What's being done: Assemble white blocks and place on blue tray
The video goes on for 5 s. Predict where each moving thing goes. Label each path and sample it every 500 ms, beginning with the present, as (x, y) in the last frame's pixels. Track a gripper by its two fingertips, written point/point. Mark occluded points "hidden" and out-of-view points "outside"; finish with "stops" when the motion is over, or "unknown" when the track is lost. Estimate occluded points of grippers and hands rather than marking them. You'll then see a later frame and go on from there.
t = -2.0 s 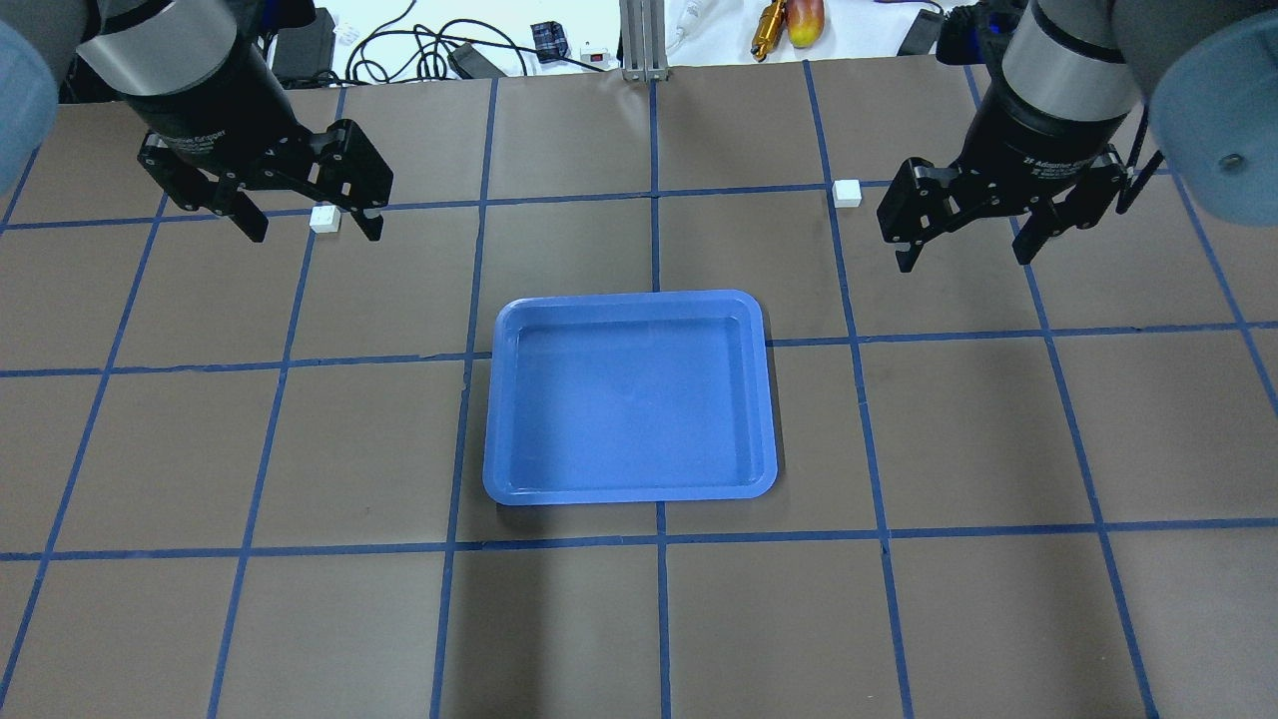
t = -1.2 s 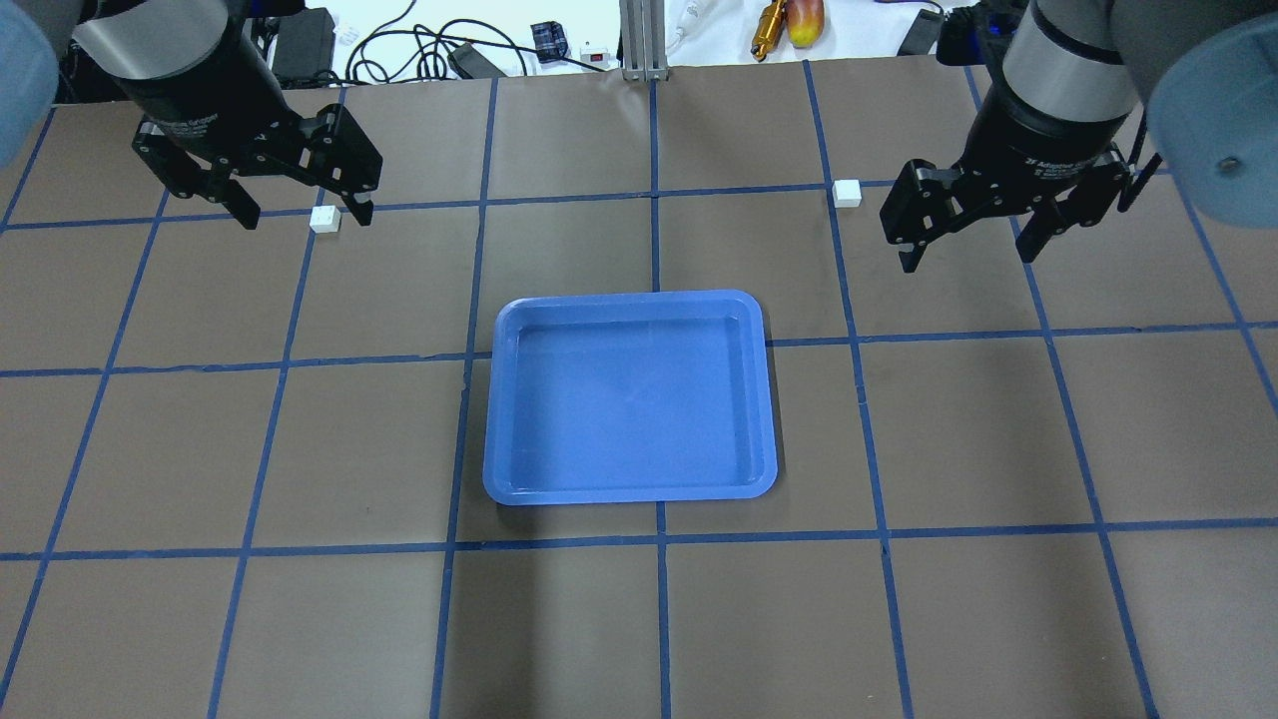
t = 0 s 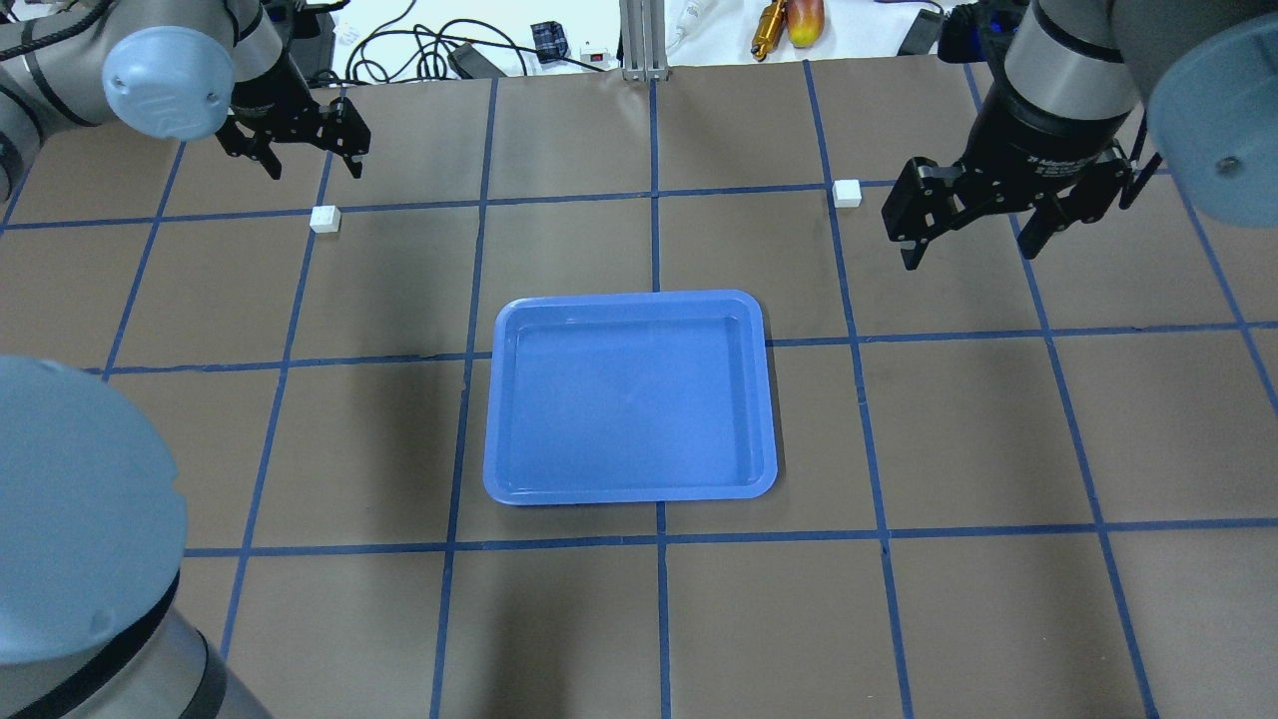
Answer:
small white block: (326, 220) (326, 220) (326, 220) (326, 220) (326, 220) (326, 220) (326, 218) (331, 214) (406, 241) (511, 285) (566, 335)
robot's left gripper: (283, 175)/(357, 173) (276, 191)/(342, 192) (286, 198)/(349, 200) (294, 207)/(354, 209) (287, 215)/(344, 215) (300, 223)/(346, 220) (318, 224)/(343, 223) (325, 217)/(348, 216) (391, 256)/(414, 255) (503, 292)/(530, 291) (605, 363)/(632, 361)
robot's right gripper: (911, 262)/(1017, 253) (916, 258)/(1020, 244) (963, 233)/(1046, 203) (947, 209)/(991, 161) (963, 185)/(966, 125) (943, 198)/(939, 143) (925, 207)/(916, 152) (911, 202)/(901, 148) (888, 210)/(877, 158) (877, 212)/(865, 161) (870, 212)/(859, 161)

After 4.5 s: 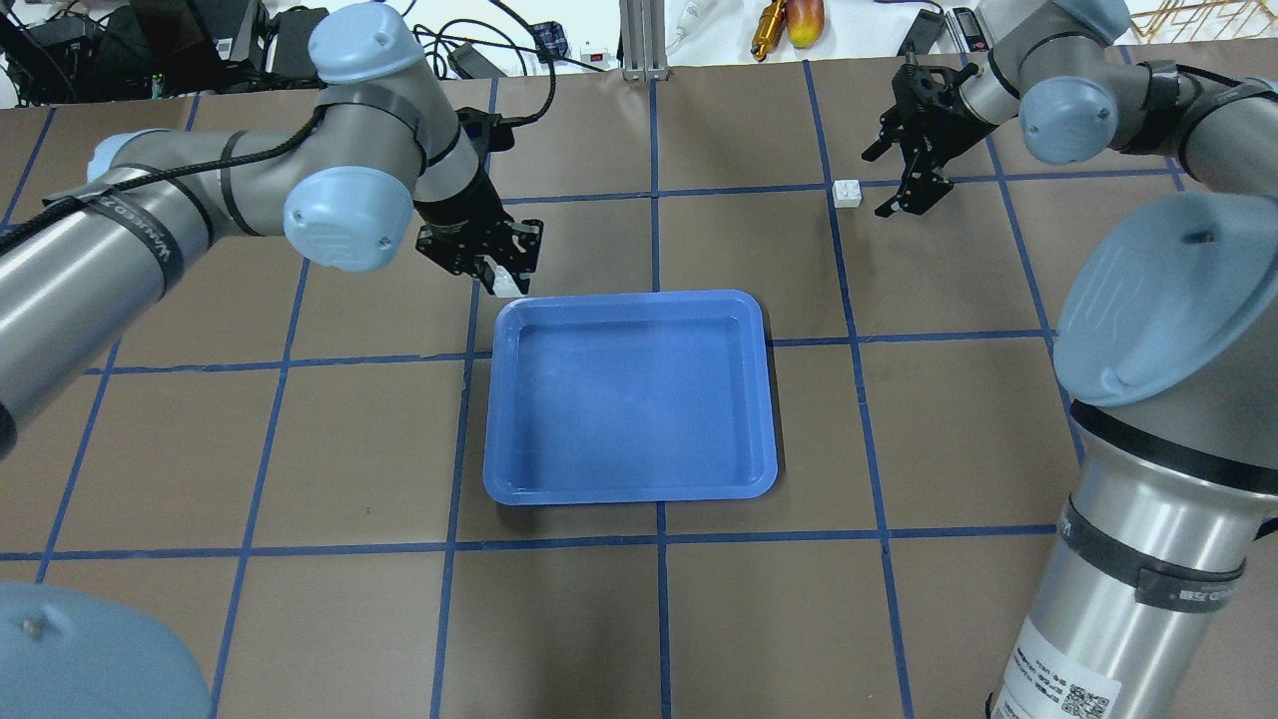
small white block: (507, 282) (562, 331) (616, 380) (620, 391) stops
small white block: (847, 194) (847, 194) (847, 194) (847, 194) (847, 194) (849, 190) (856, 185) (843, 225) (801, 314) (759, 357) (717, 374)
robot's left gripper: (494, 289)/(520, 287) (599, 359)/(627, 356) (625, 399)/(653, 397) (612, 397)/(639, 394) (598, 396)/(624, 394) (597, 403)/(625, 401) (589, 404)/(639, 400) (568, 385)/(627, 376) (569, 386)/(606, 375) (585, 385)/(595, 382) (589, 390)/(594, 388)
robot's right gripper: (878, 213)/(866, 161) (871, 212)/(860, 161) (862, 214)/(852, 164) (857, 213)/(849, 172) (857, 212)/(850, 180) (862, 205)/(857, 187) (870, 192)/(865, 173) (871, 231)/(865, 211) (834, 336)/(833, 310) (768, 383)/(766, 356) (715, 397)/(711, 371)

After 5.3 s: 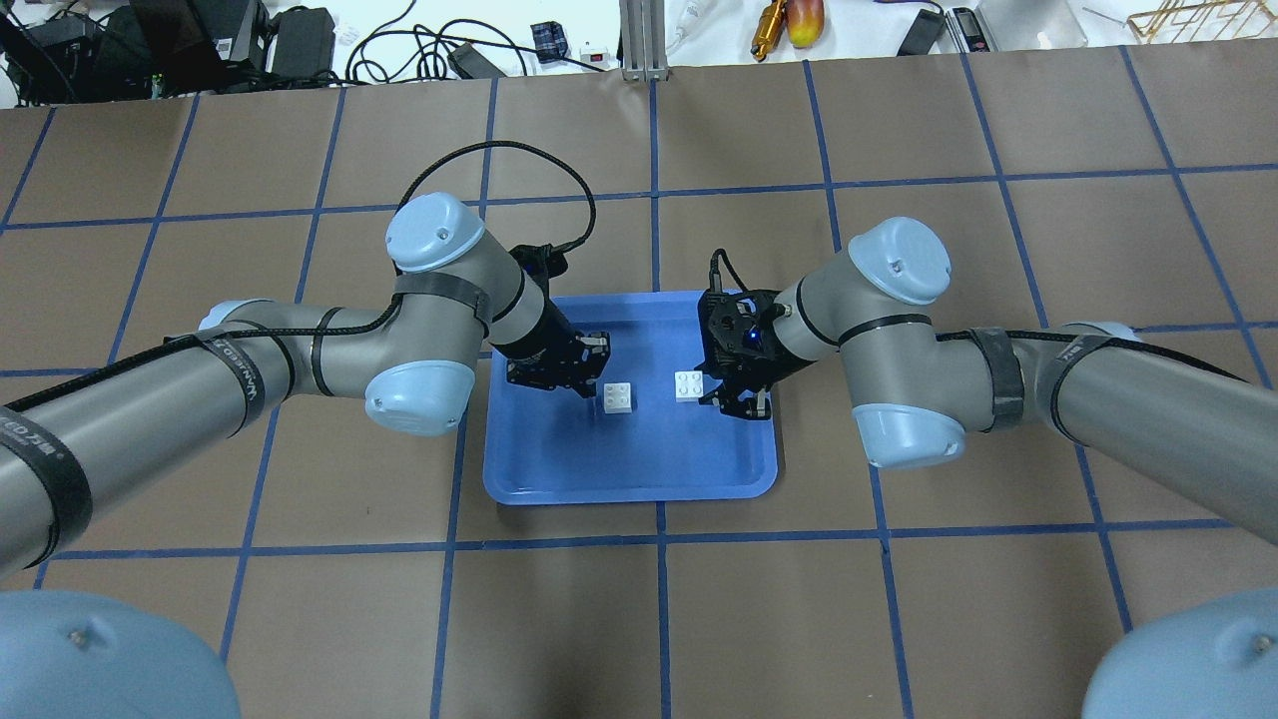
small white block: (689, 385) (675, 387) (661, 388) (649, 390) stops
robot's left gripper: (590, 391)/(595, 390) (592, 393)/(597, 392) (596, 396)/(601, 395) (595, 403)/(600, 401) (595, 403)/(600, 402) (596, 402)/(601, 400) (597, 402)/(602, 401) (592, 392)/(597, 391) (543, 351)/(550, 350) (450, 305)/(459, 306) (378, 260)/(393, 261)
robot's right gripper: (701, 399)/(696, 373) (670, 397)/(666, 372) (665, 402)/(661, 378) (665, 404)/(661, 380) (663, 404)/(660, 379) (657, 408)/(655, 382) (658, 421)/(654, 367) (666, 390)/(683, 331) (697, 310)/(746, 276) (730, 240)/(801, 234) (807, 205)/(896, 212)

